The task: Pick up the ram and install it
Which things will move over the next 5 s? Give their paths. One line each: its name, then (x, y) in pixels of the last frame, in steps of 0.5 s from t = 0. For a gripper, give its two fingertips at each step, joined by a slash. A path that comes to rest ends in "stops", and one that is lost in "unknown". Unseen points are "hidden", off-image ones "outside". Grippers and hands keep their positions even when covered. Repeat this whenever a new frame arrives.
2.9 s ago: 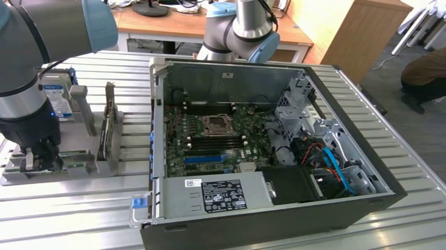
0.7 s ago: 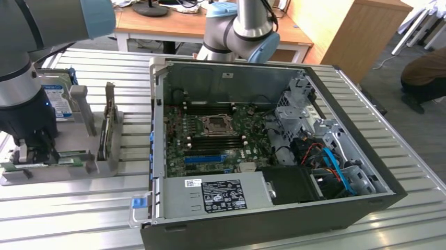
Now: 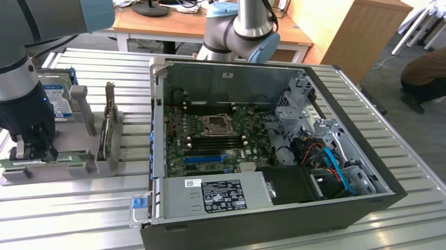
green RAM stick: (41, 161) (40, 159) (38, 156) (37, 154) (36, 153) (35, 151) (34, 150) (33, 147) (31, 145) (29, 142) (27, 138)
black robot gripper: (49, 160)/(50, 157) (48, 158)/(49, 155) (46, 156)/(47, 152) (45, 154)/(46, 150) (44, 152)/(45, 149) (43, 151)/(44, 147) (42, 149)/(43, 146) (40, 147)/(41, 144) (39, 145)/(40, 142) (37, 142)/(38, 138) (35, 138)/(36, 135)

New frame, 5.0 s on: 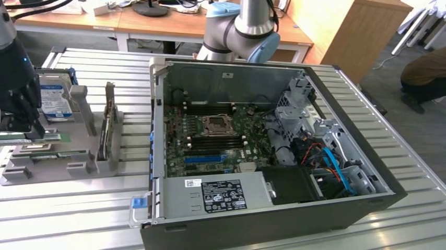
green RAM stick: (27, 138) (25, 135) (23, 131) (20, 127) (18, 123) (15, 118) (12, 113) (9, 108) (7, 102) (4, 96) (2, 90)
black robot gripper: (35, 138)/(36, 135) (32, 135)/(33, 131) (29, 131)/(30, 127) (26, 126)/(28, 123) (24, 122)/(25, 119) (21, 117)/(22, 114) (17, 112)/(19, 108) (14, 106)/(15, 102) (10, 100)/(12, 97) (7, 94)/(9, 90) (4, 87)/(5, 84)

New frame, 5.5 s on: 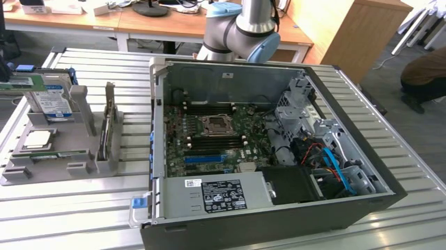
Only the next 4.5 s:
green RAM stick: (0, 83) (1, 83) (1, 82) (2, 82) (3, 81) (8, 81) (15, 81) (24, 81) (33, 81) (43, 82)
black robot gripper: (1, 81)/(2, 77) (2, 80)/(4, 77) (4, 80)/(5, 76) (6, 79)/(7, 76) (7, 79)/(9, 75) (13, 78)/(15, 75) (21, 79)/(22, 75) (31, 79)/(32, 76) (41, 79)/(43, 76) (52, 80)/(53, 76)

